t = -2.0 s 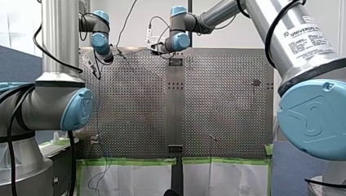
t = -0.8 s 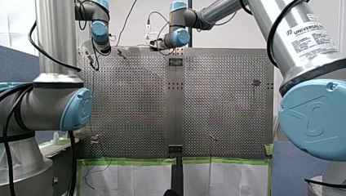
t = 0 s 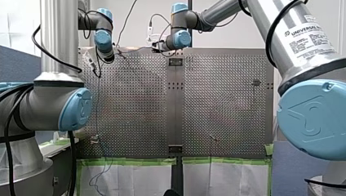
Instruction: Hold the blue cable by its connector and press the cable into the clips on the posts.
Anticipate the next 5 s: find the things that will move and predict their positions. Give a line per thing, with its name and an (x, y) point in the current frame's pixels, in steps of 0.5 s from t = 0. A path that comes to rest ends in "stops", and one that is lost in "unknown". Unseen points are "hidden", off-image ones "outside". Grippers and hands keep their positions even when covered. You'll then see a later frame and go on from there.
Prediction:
blue cable: (101, 114) (101, 113) (100, 109) (99, 106) (99, 106) (101, 107) (104, 109) (103, 111) (103, 113) (105, 114) (107, 115)
robot's left gripper: (109, 58) (108, 56) (109, 54) (108, 57) (109, 57) (109, 57) (109, 59) (104, 59) (109, 59) (115, 51) (114, 48)
robot's right gripper: (154, 48) (156, 48) (160, 50) (161, 54) stops

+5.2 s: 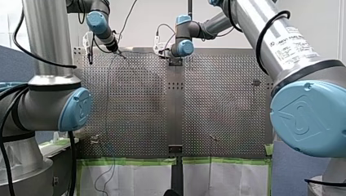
robot's left gripper: (114, 48) (116, 50) (117, 50) (116, 50) (121, 51) (127, 50) (130, 51) stops

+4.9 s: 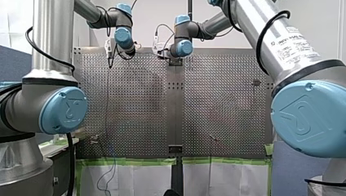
blue cable: (109, 116) (109, 116) (109, 116) (108, 116) (108, 116) (108, 116) (108, 114) (109, 112) (109, 106) (109, 99) (112, 95)
robot's left gripper: (131, 51) (132, 55) (132, 56) (133, 55) (135, 55) (131, 57) (134, 62) (136, 70) (138, 76) (141, 79) (147, 95)
robot's right gripper: (159, 54) (159, 55) (159, 55) (159, 55) (159, 55) (161, 57) (163, 63) (165, 72) (171, 81) (175, 89) (178, 96)

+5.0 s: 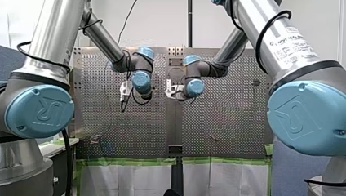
blue cable: (112, 95) (114, 94) (118, 94) (122, 94) (127, 94) (133, 94) (137, 95) (140, 95) (142, 96) stops
robot's left gripper: (147, 95) (152, 104) (155, 112) (159, 121) (167, 125) (174, 131) (182, 135) (189, 137) (194, 146) (197, 141) (199, 137)
robot's right gripper: (178, 96) (183, 103) (188, 122) (196, 137) (205, 134) (216, 137) (222, 138) (231, 140) (232, 141) (235, 149) (237, 146)

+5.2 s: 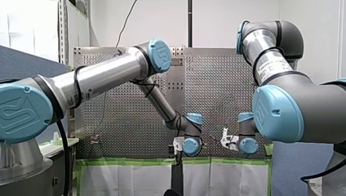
robot's left gripper: (199, 141) (200, 142) (200, 141) (201, 142) (203, 142) (206, 143) (204, 141) (201, 139) (200, 141) (197, 137) (194, 136)
robot's right gripper: (237, 142) (237, 139) (238, 141) (242, 141) (243, 140) (245, 137) (246, 137) (247, 141) (246, 141) (245, 138) (244, 134)

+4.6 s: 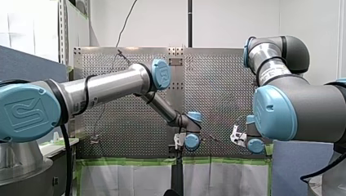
robot's left gripper: (196, 137) (194, 136) (194, 136) (192, 137) (195, 139) (199, 145) (203, 141) (209, 142) (212, 140) (210, 143) (208, 143)
robot's right gripper: (244, 137) (244, 134) (244, 132) (242, 131) (241, 131) (241, 131) (240, 132) stops

